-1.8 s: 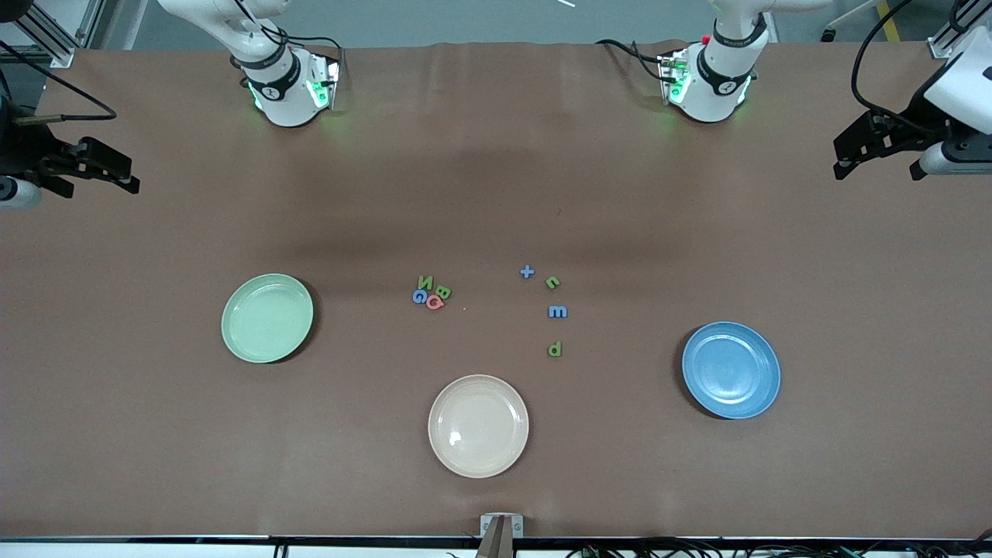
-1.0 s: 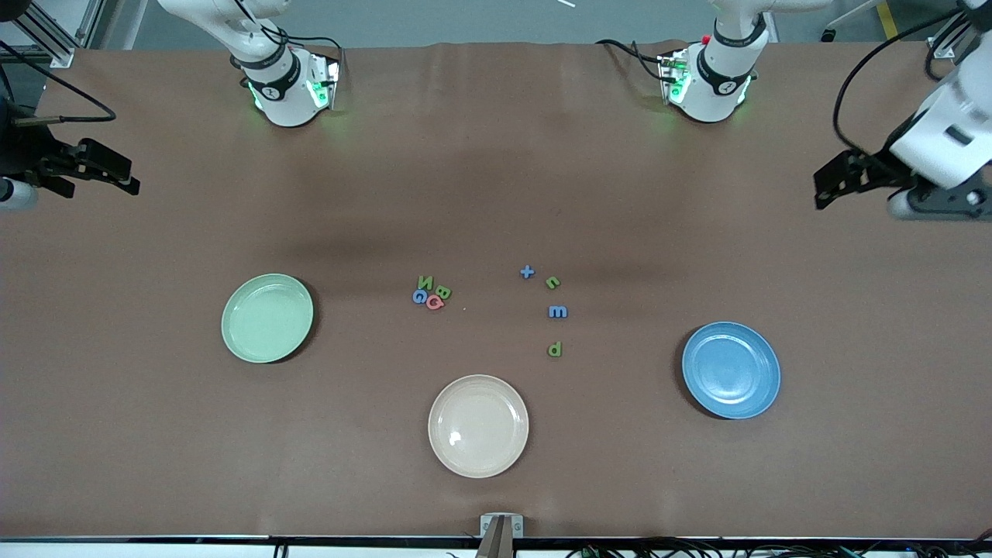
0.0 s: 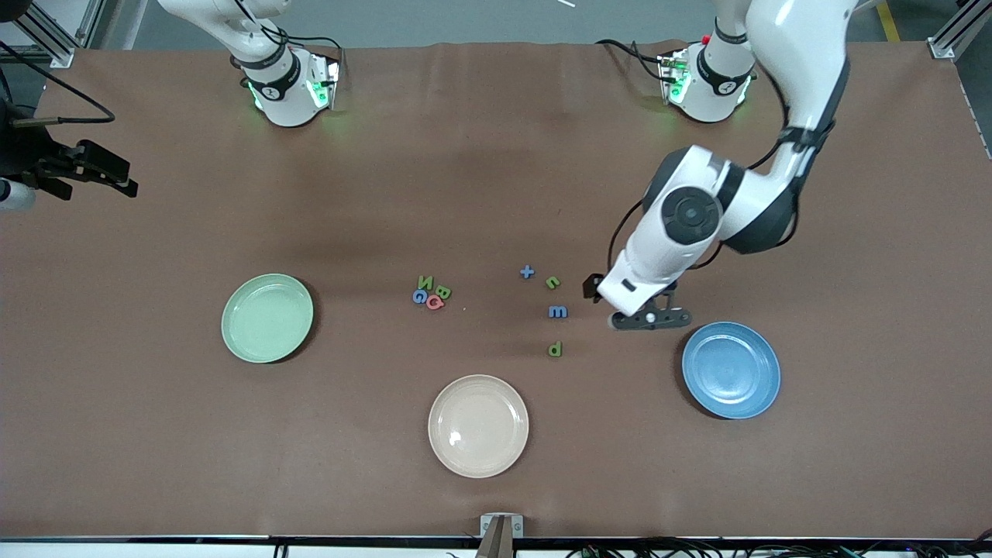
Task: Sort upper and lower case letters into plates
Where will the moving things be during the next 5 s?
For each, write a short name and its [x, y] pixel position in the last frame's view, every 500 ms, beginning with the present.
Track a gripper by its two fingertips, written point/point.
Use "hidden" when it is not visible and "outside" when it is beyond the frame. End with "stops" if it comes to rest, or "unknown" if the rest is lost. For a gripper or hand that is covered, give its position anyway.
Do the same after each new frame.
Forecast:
robot's left gripper: [595, 299]/[641, 297] [550, 310]/[591, 308] [545, 313]/[582, 311] [544, 310]/[576, 309] [544, 312]/[572, 311] [545, 313]/[570, 312] [550, 316]/[566, 315] [594, 332]/[612, 329] [668, 351]/[687, 347] [729, 365]/[748, 359] [711, 370]/[752, 358]
robot's right gripper: [75, 195]/[135, 192] [94, 210]/[152, 206] [129, 261]/[180, 261] [215, 274]/[259, 291] [312, 288]/[346, 314] [360, 292]/[389, 320] [390, 290]/[414, 315] [404, 293]/[418, 309] [413, 291]/[426, 307] [415, 292]/[427, 306] [406, 296]/[415, 307]

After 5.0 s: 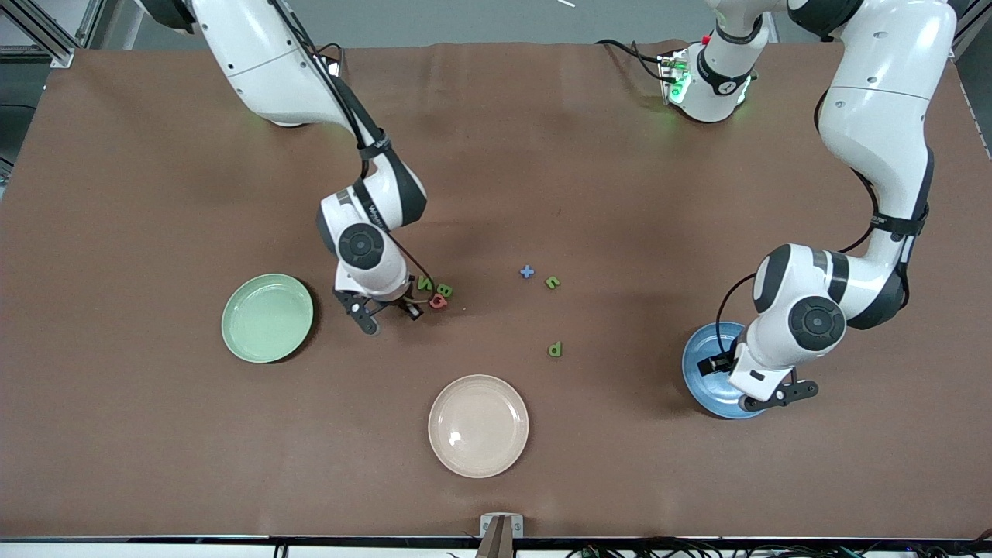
robot's left gripper: [709, 370]/[751, 359] [632, 364]/[677, 362] [577, 349]/[611, 350] [541, 349]/[570, 349] [536, 351]/[561, 351] [542, 353]/[558, 353] [561, 362]/[572, 362] [645, 382]/[658, 382] [704, 369]/[717, 369] [708, 369]/[728, 370] [654, 352]/[699, 353]
robot's right gripper: [402, 297]/[412, 308] [331, 306]/[343, 316] [281, 307]/[294, 315] [268, 301]/[280, 308] [268, 297]/[282, 304] [251, 290]/[284, 308] [266, 290]/[300, 311] [353, 279]/[385, 303] [392, 281]/[419, 308] [417, 291]/[437, 319] [423, 298]/[437, 317]

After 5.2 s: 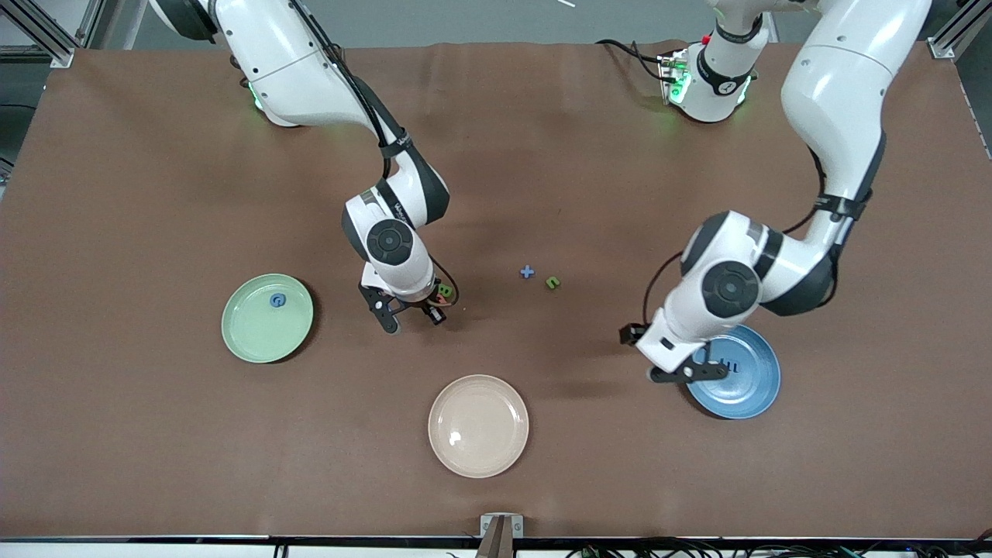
red letter Q: [439, 301] hidden hidden hidden hidden [296, 318] hidden [293, 310] stops
robot's left gripper: [629, 340]/[674, 337] [568, 308]/[609, 295] [553, 298]/[585, 279] [550, 294]/[573, 276] [544, 293]/[563, 279] [547, 287]/[556, 281] [583, 316]/[592, 309] [675, 351]/[686, 345] [717, 359]/[728, 355] [680, 357]/[716, 343] [594, 325]/[630, 309]
robot's right gripper: [425, 297]/[438, 316] [430, 293]/[443, 311] [433, 296]/[441, 308] [420, 300]/[429, 312] [342, 311]/[353, 322] [288, 315]/[300, 324] [280, 313]/[293, 321] [283, 308]/[295, 316] [279, 306]/[298, 318] [272, 296]/[306, 318] [343, 284]/[374, 309]

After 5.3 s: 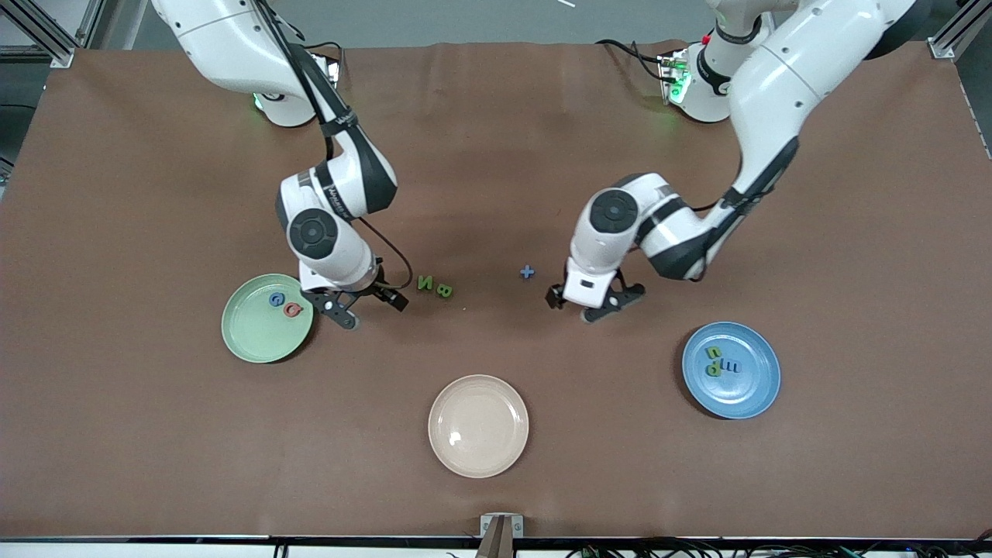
green letter N: [425, 282] [425, 282] [425, 282] [425, 282] [423, 282] [414, 285] hidden hidden hidden [241, 315] [250, 315]
blue letter x: [527, 271] hidden hidden hidden hidden hidden hidden hidden hidden hidden [736, 381]
robot's left gripper: [558, 304]/[592, 287] [523, 276]/[550, 261] [509, 273]/[532, 260] [511, 277]/[532, 265] [520, 275]/[530, 269] [547, 312]/[556, 305] [637, 355]/[647, 348] [715, 366]/[727, 361] [734, 375]/[746, 371] [741, 393]/[777, 382] [784, 388]/[833, 373]
robot's right gripper: [367, 279]/[400, 302] [387, 277]/[424, 286] [405, 272]/[440, 277] [410, 274]/[442, 277] [412, 279]/[441, 280] [415, 285]/[428, 286] [364, 304]/[378, 305] [234, 313]/[249, 313] [229, 313]/[243, 313] [240, 312]/[253, 311] [240, 311]/[261, 310]

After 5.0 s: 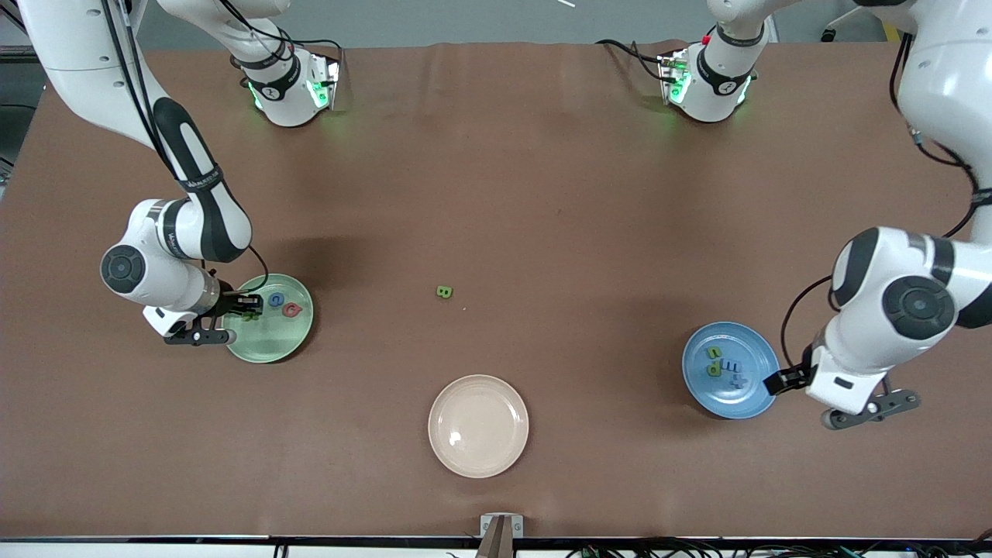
robot's left gripper: [779, 390]/[827, 375] [816, 361]/[877, 351] [819, 306]/[886, 301] [841, 252]/[911, 250] [829, 197]/[896, 195] [821, 195]/[888, 193] [823, 192]/[891, 191] [825, 185]/[893, 184] [822, 189]/[889, 188] stops
robot's right gripper: [241, 311]/[260, 310] [236, 308]/[275, 308] [312, 292]/[351, 301] [382, 277]/[419, 291] [429, 272]/[463, 288] [433, 280]/[461, 292] [437, 287]/[459, 296] [440, 291]/[453, 296] [383, 306]/[397, 311] [303, 320]/[318, 324] [259, 326]/[275, 328]

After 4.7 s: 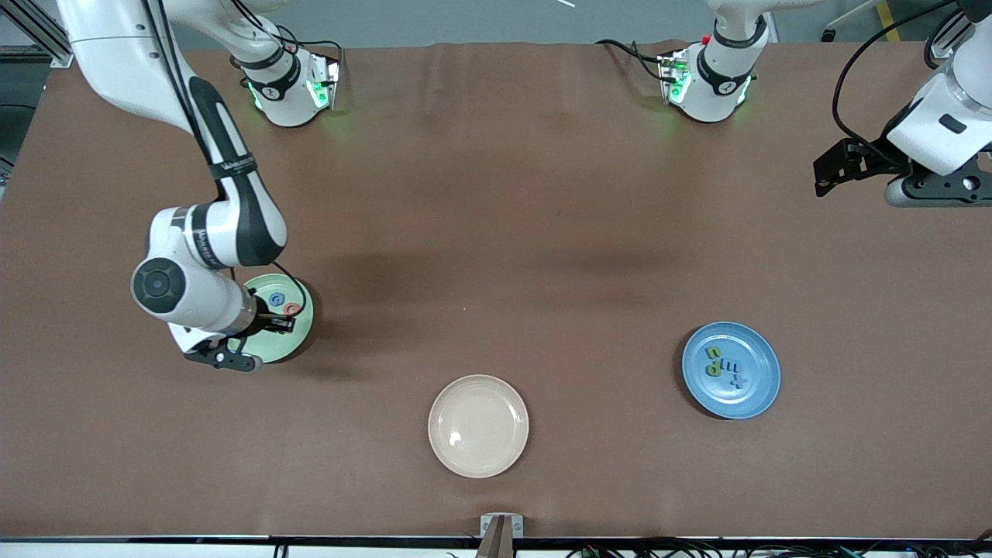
robot's right gripper: [273, 325]/[289, 328] [262, 329]/[277, 331] [265, 329]/[280, 331] [264, 328]/[278, 331] [252, 326]/[287, 333] [233, 324]/[274, 330] [221, 325]/[263, 330] [143, 294]/[193, 297] [110, 297]/[162, 302] [109, 286]/[163, 288] [87, 254]/[144, 255]

